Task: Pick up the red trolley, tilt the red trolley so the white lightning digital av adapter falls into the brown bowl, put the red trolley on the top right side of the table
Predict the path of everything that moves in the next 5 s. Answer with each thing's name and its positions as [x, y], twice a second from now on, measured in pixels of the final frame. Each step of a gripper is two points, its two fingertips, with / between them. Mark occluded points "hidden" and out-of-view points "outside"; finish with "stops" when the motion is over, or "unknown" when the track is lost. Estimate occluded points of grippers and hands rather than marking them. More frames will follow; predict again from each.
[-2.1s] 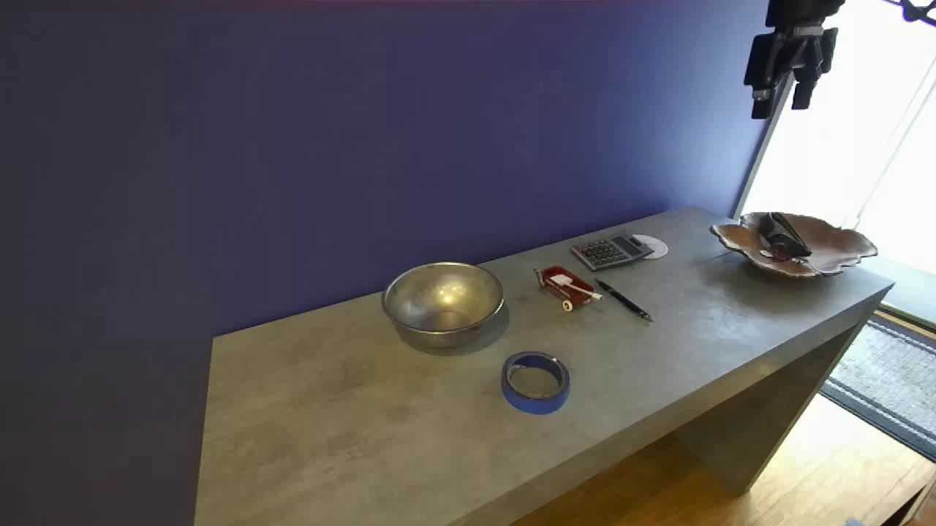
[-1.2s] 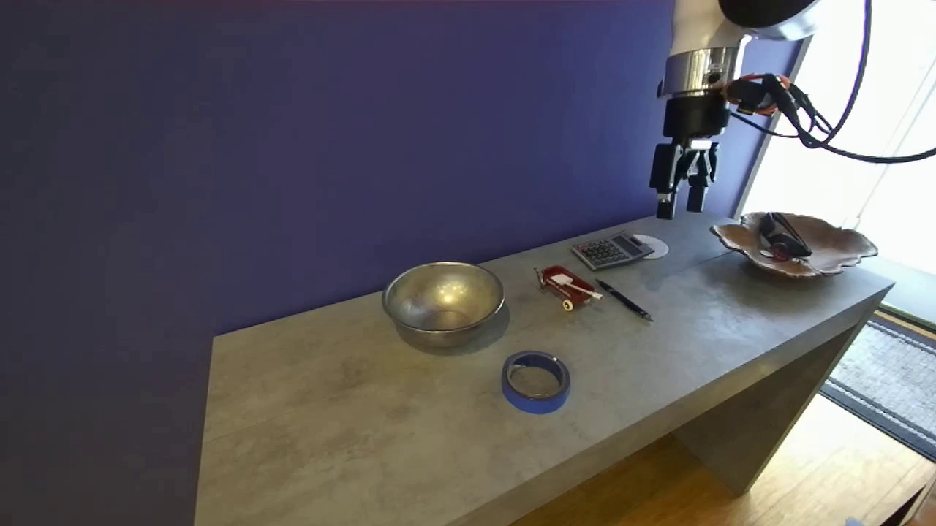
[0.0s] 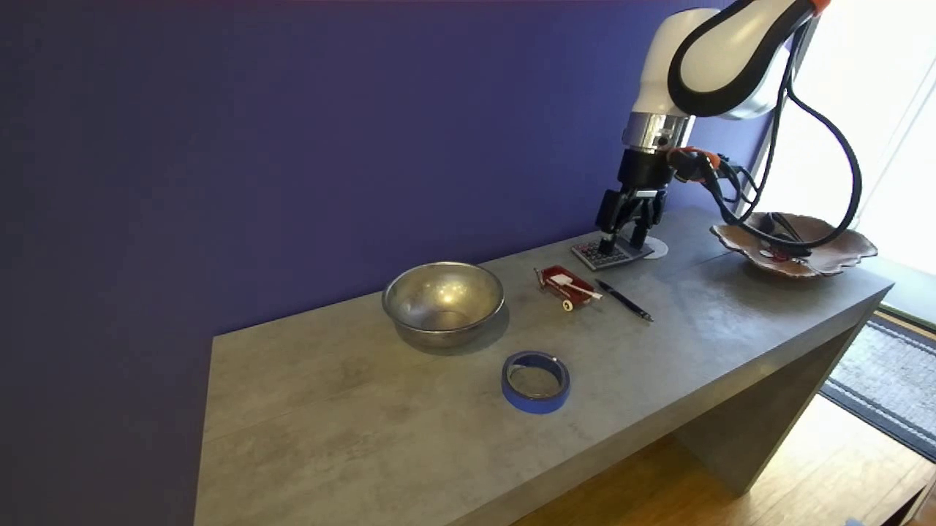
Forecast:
red toy trolley: [565, 288] [565, 288] [565, 287] [572, 281] [605, 259] [672, 226] [692, 223] [778, 193] [799, 186] [833, 175] [851, 174]
white lightning AV adapter: [570, 283] [570, 283] [571, 283] [579, 277] [610, 255] [676, 223] [694, 218] [779, 189] [797, 183] [835, 173] [856, 175]
gripper: [634, 248]/[606, 254] [611, 266]/[586, 271] [591, 280]/[576, 283] [580, 285]/[579, 285] [614, 257]/[613, 257] [694, 221]/[692, 222] [702, 220]/[700, 221] [790, 186]/[787, 188] [816, 176]/[813, 177] [845, 164]/[843, 165] [854, 157]/[852, 160]

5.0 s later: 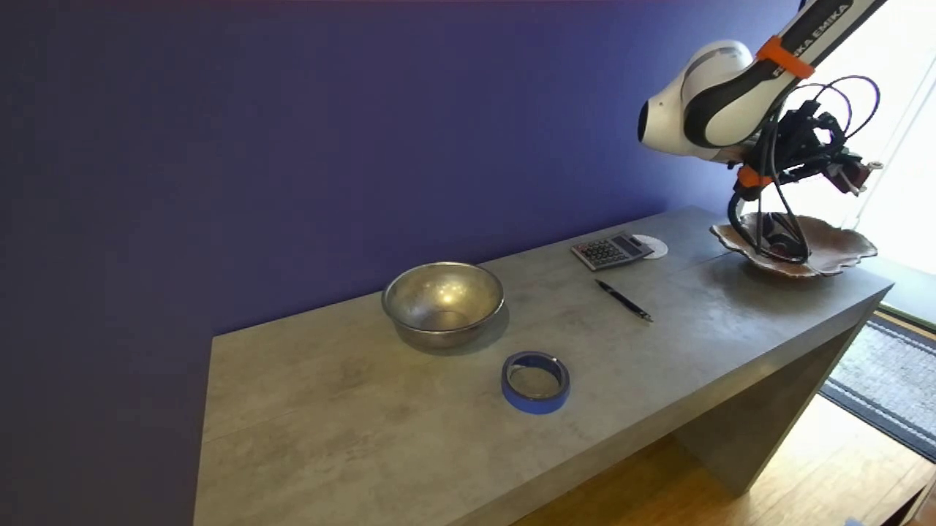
red toy trolley: [851, 174] [855, 141] [833, 143] [804, 158] [776, 175] [766, 182] [778, 177] [752, 179] [742, 183] [724, 182] [704, 176]
white lightning AV adapter: [856, 175] [754, 240] stops
gripper: [854, 157]/[852, 160] [856, 120]/[855, 123] [833, 129]/[832, 131] [826, 134]/[824, 137] [777, 173]/[774, 175] [774, 176]/[772, 178] [797, 170]/[794, 171] [770, 174]/[767, 175] [758, 181]/[755, 182] [741, 183]/[739, 183] [716, 175]/[714, 174]

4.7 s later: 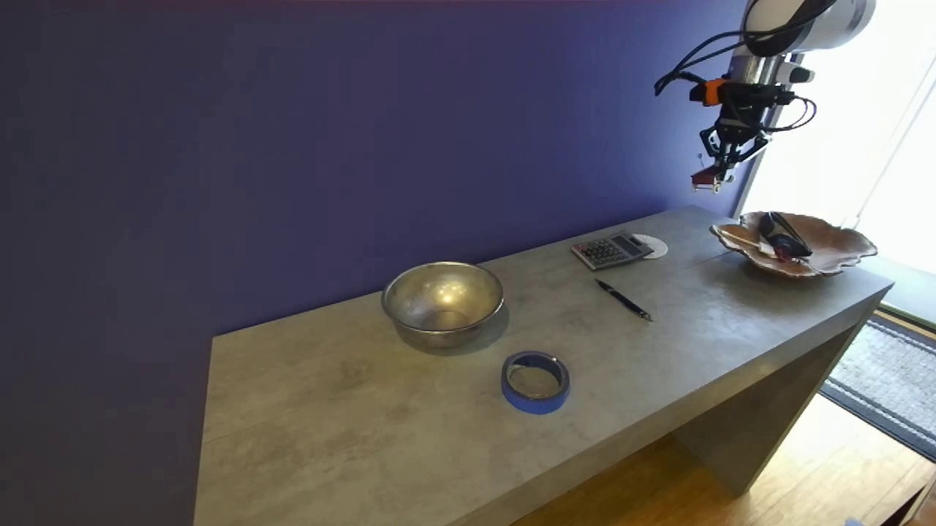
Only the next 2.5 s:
red toy trolley: [708, 178] [702, 175] [702, 199] [706, 214] stops
gripper: [723, 180]/[721, 179] [712, 179]/[710, 178] [710, 203]/[709, 202] [712, 211]/[706, 205] [718, 191]/[698, 175] [764, 188]/[722, 173]

